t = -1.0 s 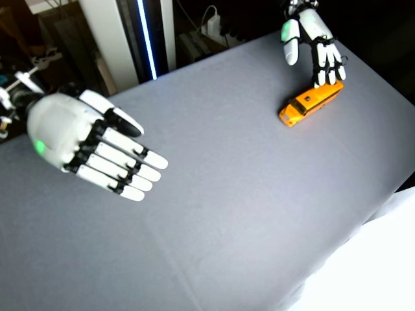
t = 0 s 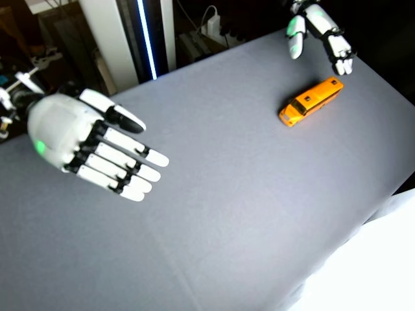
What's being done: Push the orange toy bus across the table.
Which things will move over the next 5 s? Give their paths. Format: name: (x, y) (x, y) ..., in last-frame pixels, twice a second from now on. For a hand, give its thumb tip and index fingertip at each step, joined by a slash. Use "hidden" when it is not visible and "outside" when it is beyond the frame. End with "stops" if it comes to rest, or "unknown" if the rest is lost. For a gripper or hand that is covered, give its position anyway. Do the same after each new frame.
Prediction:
orange toy bus: (311, 102) (311, 102) (311, 102) (311, 102) (310, 103) (306, 105) (297, 111) (289, 116) (279, 122) (269, 128) (253, 139)
right robot hand: (294, 58)/(341, 73) (310, 53)/(353, 69) (311, 62)/(349, 76) (306, 65)/(342, 81) (305, 67)/(340, 83) (302, 69)/(337, 86) (295, 73)/(330, 92) (287, 76)/(322, 97) (278, 76)/(314, 102) (268, 76)/(306, 106) (256, 77)/(293, 111)

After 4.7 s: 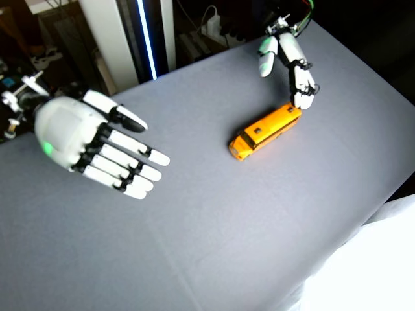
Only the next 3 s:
orange toy bus: (265, 131) (245, 144) (224, 157) (205, 169) (190, 178) (180, 185) (176, 187)
left robot hand: (146, 128)/(169, 162) (145, 129)/(168, 162) (145, 130)/(168, 162) (143, 129)/(166, 162) (137, 125)/(160, 157) (130, 118)/(152, 149) (129, 111)/(150, 139)
right robot hand: (264, 76)/(302, 108) (251, 78)/(286, 113) (238, 80)/(271, 119) (234, 78)/(266, 119) (265, 61)/(307, 94) (285, 48)/(333, 73) (291, 45)/(346, 66)

